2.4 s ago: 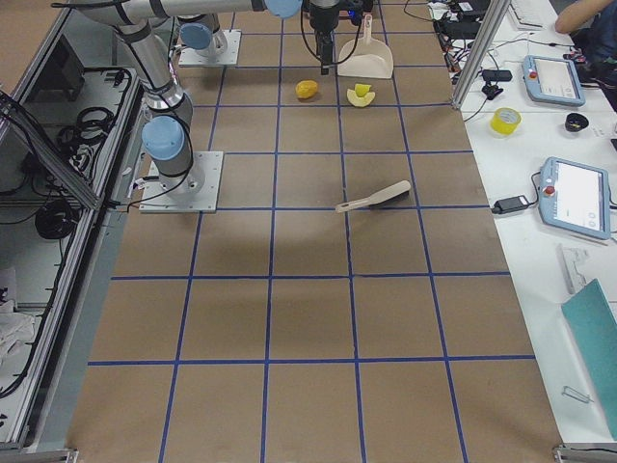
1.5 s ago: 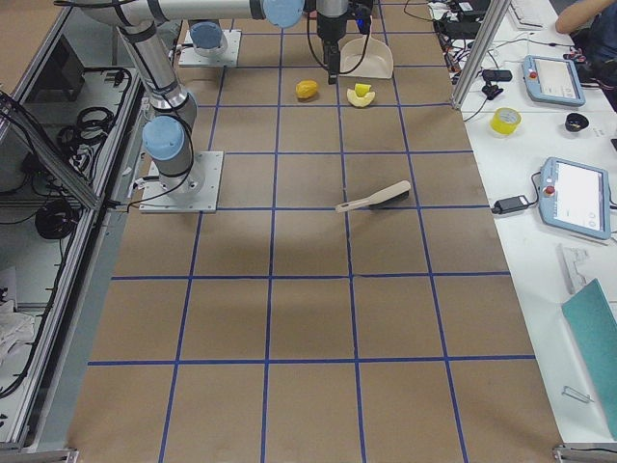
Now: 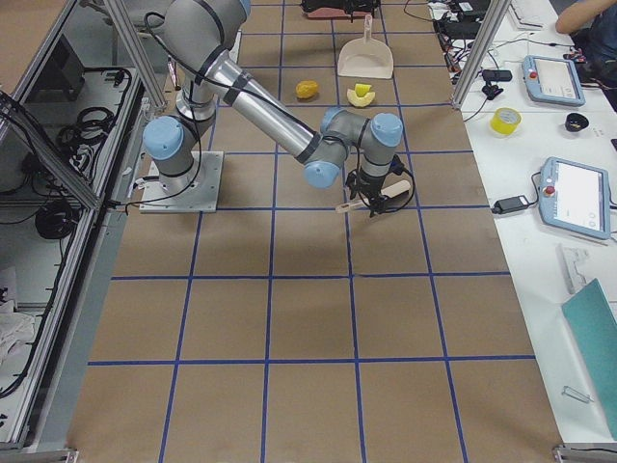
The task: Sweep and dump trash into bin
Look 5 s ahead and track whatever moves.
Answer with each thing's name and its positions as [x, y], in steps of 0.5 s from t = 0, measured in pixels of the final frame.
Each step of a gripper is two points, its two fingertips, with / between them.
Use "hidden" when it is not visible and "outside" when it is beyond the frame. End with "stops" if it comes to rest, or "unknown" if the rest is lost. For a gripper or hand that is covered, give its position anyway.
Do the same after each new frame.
beige hand brush with black bristles: [377, 197] [375, 195] [373, 192] [375, 187] [377, 181] [367, 161] [356, 139] [344, 117] [338, 107] [343, 98] [353, 87]
small yellow sponge piece: [362, 90] [362, 90] [362, 90] [362, 90] [362, 90] [362, 90] [362, 90] [362, 90] [362, 90] [365, 84] [368, 74]
pale yellow curved peel: [361, 99] [361, 99] [361, 99] hidden hidden hidden hidden [361, 99] [361, 99] [364, 92] [369, 81]
robot's left gripper: [372, 21]/[353, 25] [373, 25]/[355, 29] [372, 28]/[354, 31] [376, 24]/[358, 28] [374, 29]/[358, 33] [369, 31]/[362, 32] [367, 33]/[360, 34] [362, 32]/[355, 33] stops
robot's right gripper: [353, 199]/[371, 216] [347, 200]/[363, 215] [346, 202]/[355, 211] [349, 205]/[354, 210] [349, 189]/[353, 195] [339, 159]/[342, 165] [329, 135]/[330, 140] [317, 107]/[317, 112] [309, 96]/[308, 100] [317, 87]/[316, 91] [325, 78]/[323, 83]

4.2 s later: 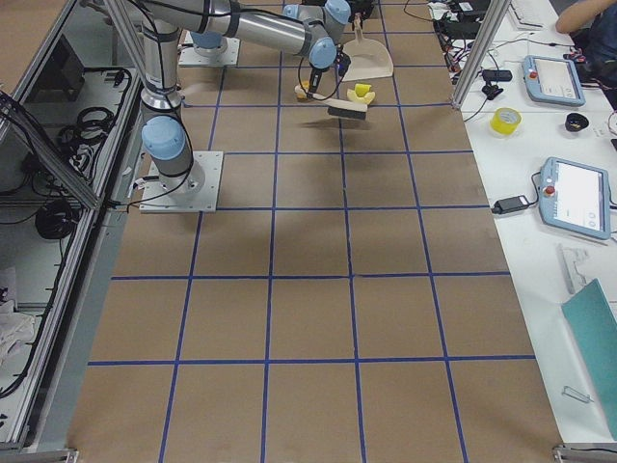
beige hand brush with black bristles: [336, 105] [346, 94] [356, 83] [361, 74] [361, 68] [335, 81] [313, 90] [298, 95] [320, 76] [328, 67] [336, 67]
beige dustpan: [365, 55] [365, 55] [365, 55] [364, 55] [360, 56] [339, 53] [323, 53] [314, 54] [315, 54] [318, 54] [324, 51]
orange-yellow potato-shaped lump: [307, 90] [307, 90] [307, 90] [307, 90] [307, 90] [307, 90] [307, 89] [308, 87] [317, 64] [320, 58] [325, 53]
small yellow sponge piece: [362, 90] [366, 80] [369, 71] [371, 62] [370, 55] [349, 53] [334, 53] [325, 54] [328, 54] hidden hidden
pale yellow curved peel: [361, 99] [366, 88] [371, 77] [372, 68] [370, 60] [347, 59] [331, 59] [322, 61] [326, 60] hidden hidden
robot's left gripper: [361, 31]/[354, 32] [362, 31]/[354, 32] [362, 31]/[355, 33] [362, 31]/[355, 32] [358, 30]/[351, 31] [338, 28]/[331, 28] [321, 27]/[314, 27] [314, 29]/[307, 29] [314, 28]/[307, 29] [317, 27]/[310, 27] [319, 27]/[312, 28]
robot's right gripper: [310, 93]/[309, 97] [320, 84]/[318, 89] [328, 72]/[327, 76] [334, 51]/[333, 56] [333, 54]/[332, 59] [314, 64]/[313, 68] [282, 81]/[279, 84] [276, 79]/[274, 83] [295, 68]/[294, 72] [304, 55]/[303, 60] [305, 61]/[304, 65]

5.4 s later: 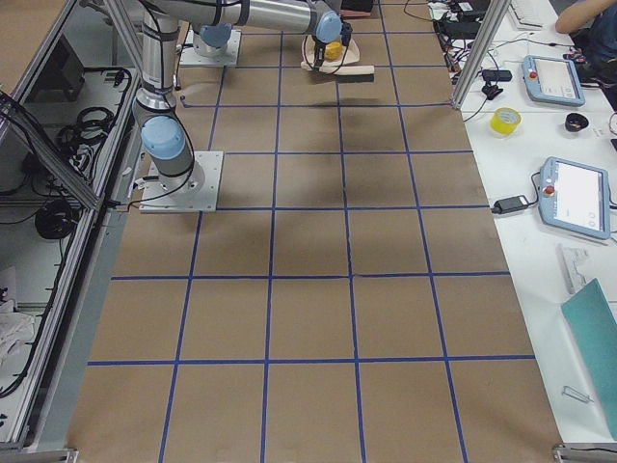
beige hand brush with black bristles: [343, 71] [361, 113] [379, 154] [385, 181] [381, 195] [380, 201] stops
beige dustpan: [333, 46] hidden hidden hidden hidden hidden hidden hidden [362, 1] [368, 12] [377, 29]
robot's left gripper: [323, 25]/[316, 26] [324, 5]/[317, 6] outside outside outside outside outside outside outside outside [373, 7]/[366, 8]
robot's right gripper: [316, 67]/[316, 71] [340, 95]/[340, 100] [356, 146]/[357, 152] [356, 186]/[357, 192] [349, 195]/[349, 201] [347, 194]/[347, 201] [355, 191]/[356, 206] [364, 184]/[366, 204] [376, 154]/[380, 176] [369, 105]/[374, 126] [349, 67]/[352, 86]

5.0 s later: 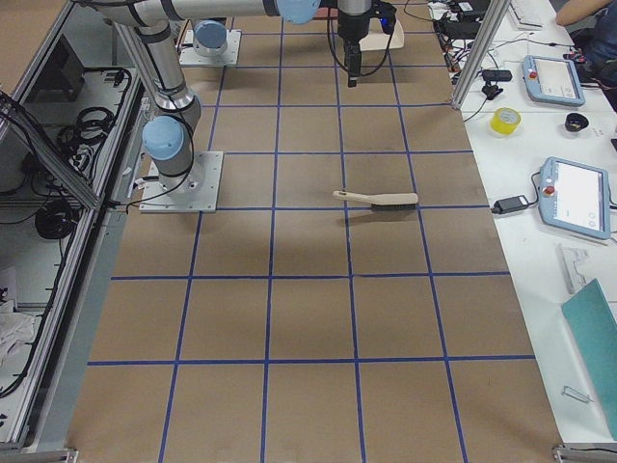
beige dustpan: [377, 29] [373, 43] [372, 48] [371, 53] stops
robot's left gripper: [373, 8]/[366, 9] [371, 21]/[364, 22] [370, 28]/[363, 28] [370, 31]/[363, 32] [377, 24]/[361, 28] [377, 11]/[361, 16] outside outside outside stops
robot's right gripper: [349, 67]/[352, 86] [341, 60]/[344, 79] [339, 54]/[341, 73] [336, 48]/[338, 66] stops

